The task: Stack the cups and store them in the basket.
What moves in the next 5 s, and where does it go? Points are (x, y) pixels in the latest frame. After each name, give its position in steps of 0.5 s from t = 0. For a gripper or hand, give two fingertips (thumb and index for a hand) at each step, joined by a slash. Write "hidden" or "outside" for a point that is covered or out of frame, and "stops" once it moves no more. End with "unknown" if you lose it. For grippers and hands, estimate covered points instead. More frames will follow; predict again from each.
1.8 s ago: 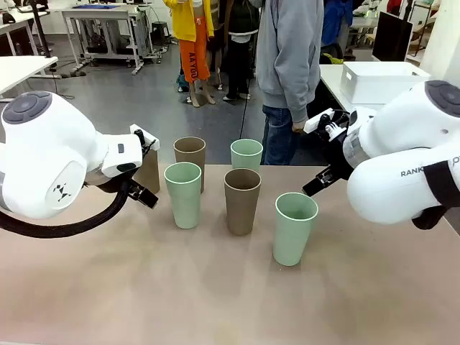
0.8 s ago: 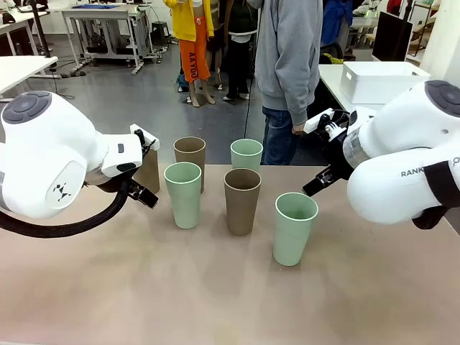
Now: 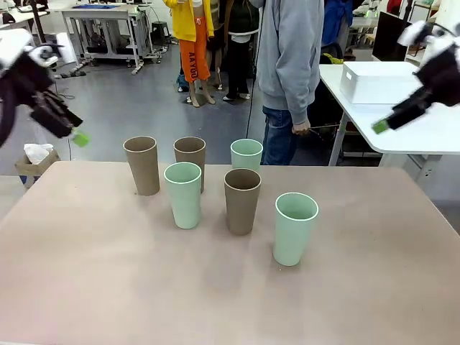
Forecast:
hand on the left: (310, 131)/(305, 134) (311, 130)/(306, 133) (311, 130)/(307, 133) (312, 130)/(307, 133) (308, 130)/(303, 132) (288, 127)/(283, 129) (267, 124)/(262, 127) (236, 138)/(231, 139) (203, 150)/(198, 152) (190, 152)/(185, 154) (188, 154)/(183, 156)
hand on the right: outside outside outside outside outside outside outside (291, 122)/(293, 124) (277, 136)/(280, 137) (270, 143)/(274, 144) (269, 144)/(273, 145)
robot's left gripper: (87, 143)/(83, 125) (28, 173)/(37, 150) outside/(12, 169) outside/(12, 162) outside/(2, 150) stops
robot's right gripper: (392, 114)/(372, 129) (443, 138)/(433, 158) outside/(452, 161) outside/(453, 162) (456, 143)/(448, 161) stops

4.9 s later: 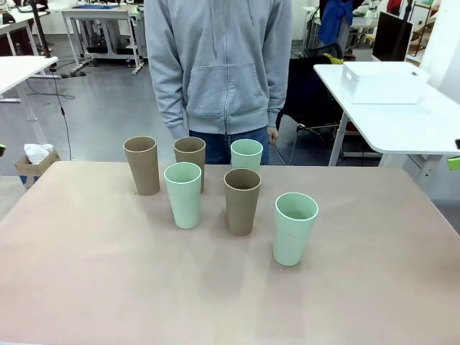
hand on the right: (270, 143)/(273, 144) (268, 146)/(272, 147) (267, 149)/(270, 149) (267, 152)/(271, 153) (270, 155)/(273, 157) stops
robot's left gripper: outside/(2, 151) outside/(2, 151) outside/(2, 151) outside/(2, 151) (24, 166)/(41, 145) (60, 175)/(78, 154) (63, 177)/(82, 156) (78, 174)/(94, 156) (96, 174)/(110, 158) (105, 174)/(118, 159) (110, 170)/(121, 155)
robot's right gripper: (456, 146)/(448, 163) (456, 146)/(449, 164) (456, 146)/(449, 164) (456, 146)/(448, 164) (401, 159)/(400, 176) (350, 184)/(355, 204) (346, 192)/(354, 212) (332, 211)/(342, 233) (313, 223)/(326, 247) (307, 210)/(320, 234) (306, 206)/(318, 229)

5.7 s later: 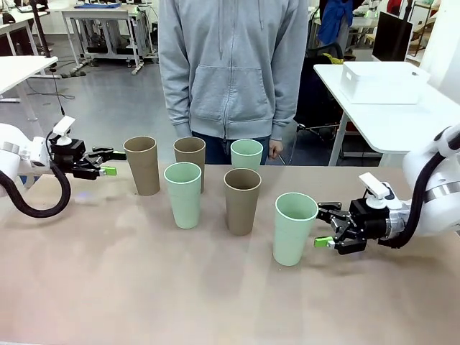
robot's left gripper: (117, 172)/(126, 156) (125, 172)/(133, 157) (130, 171)/(138, 156) (137, 174)/(146, 159) (142, 174)/(151, 160) (144, 176)/(154, 162) (149, 178)/(159, 164) (152, 178)/(162, 164) stops
robot's right gripper: (301, 218)/(313, 241) (296, 221)/(309, 245) (295, 220)/(308, 245) (294, 221)/(308, 245) (292, 224)/(306, 246) (289, 225)/(304, 247) (283, 228)/(298, 250) (275, 232)/(290, 254) (270, 231)/(286, 253) (268, 230)/(284, 252) (267, 228)/(283, 250)

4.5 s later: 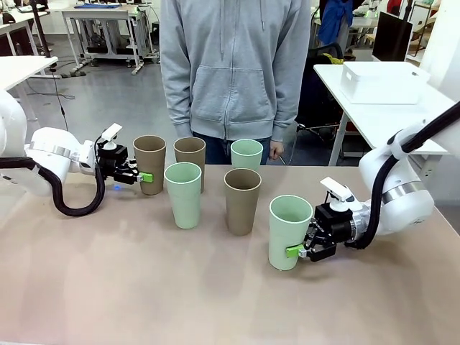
brown cup: (150, 165) (149, 165) (148, 165) (148, 166) (147, 166) (144, 159) (136, 145) (116, 156) (101, 162) (93, 159) (91, 158)
green cup: (288, 231) (287, 230) (287, 230) (287, 229) (287, 229) (294, 218) (325, 195) (339, 184) (344, 179) (348, 177) (349, 177)
robot's left gripper: (154, 179)/(165, 165) (152, 178)/(163, 165) (152, 179)/(163, 166) (157, 176)/(163, 169) (151, 178)/(162, 167) (151, 177)/(161, 165) (145, 154)/(154, 140) (128, 176)/(138, 157) (103, 181)/(115, 159) stops
robot's right gripper: (268, 230)/(284, 252) (267, 228)/(283, 250) (267, 228)/(282, 249) (266, 232)/(274, 243) (267, 228)/(281, 247) (269, 224)/(282, 244) (304, 187)/(312, 208) (318, 180)/(324, 201) (325, 173)/(331, 194) stops

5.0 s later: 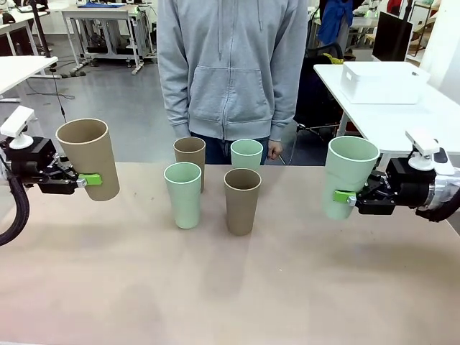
brown cup: (190, 165) (190, 165) (190, 165) (191, 164) (114, 34) (78, 80) (82, 118) (83, 130) (84, 139) stops
green cup: (246, 167) (246, 167) (246, 167) (247, 163) (349, 42) (365, 110) (360, 136) (356, 148) (354, 157) stops
green cup: (184, 195) (184, 195) (184, 195) (184, 195) (184, 195) (184, 195) (184, 195) (184, 195) (184, 195) (173, 136) (91, 74)
brown cup: (241, 201) (241, 201) (241, 201) (241, 201) (241, 201) (241, 201) (241, 201) (241, 201) (241, 201) (259, 142) (342, 97)
hand on the left: (191, 152)/(186, 155) (188, 151)/(178, 157) (207, 125)/(179, 123) (203, 138)/(190, 149) (139, 7)/(108, 0) (106, 53)/(40, 42) (134, 102)/(79, 98) (173, 134)/(137, 141) (203, 167)/(182, 188) (191, 108)/(160, 111) (114, 40)/(61, 40)
hand on the right: (269, 157)/(273, 159) (270, 155)/(276, 157) (234, 129)/(259, 138) (238, 137)/(252, 153) (325, 13)/(363, 0) (339, 80)/(399, 62) (311, 116)/(359, 119) (264, 142)/(292, 156) (229, 170)/(239, 193) (245, 106)/(260, 119) (318, 65)/(368, 63)

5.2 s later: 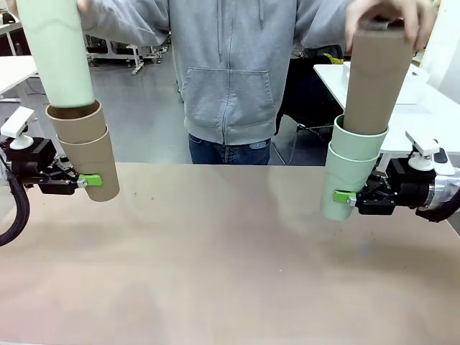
green cup: (57, 49) (72, 107) (75, 119) stops
brown cup: (375, 79) (363, 128) (360, 137) stops
hand on the left: (83, 12)/(22, 11) (100, 74)/(32, 70) (154, 107)/(125, 103) (191, 142)/(185, 145) (191, 159)/(186, 161) (187, 162)/(182, 163) (194, 162)/(188, 164) (194, 156)/(189, 157) (204, 156)/(199, 158) (220, 154)/(214, 157) (252, 147)/(247, 147)
hand on the right: (348, 49)/(411, 40) (333, 87)/(399, 89) (310, 115)/(342, 114) (281, 147)/(288, 148) (269, 156)/(273, 158) (275, 153)/(278, 155) (278, 159)/(283, 161) (278, 155)/(282, 157) (278, 139)/(281, 141) (277, 124)/(280, 124) outside

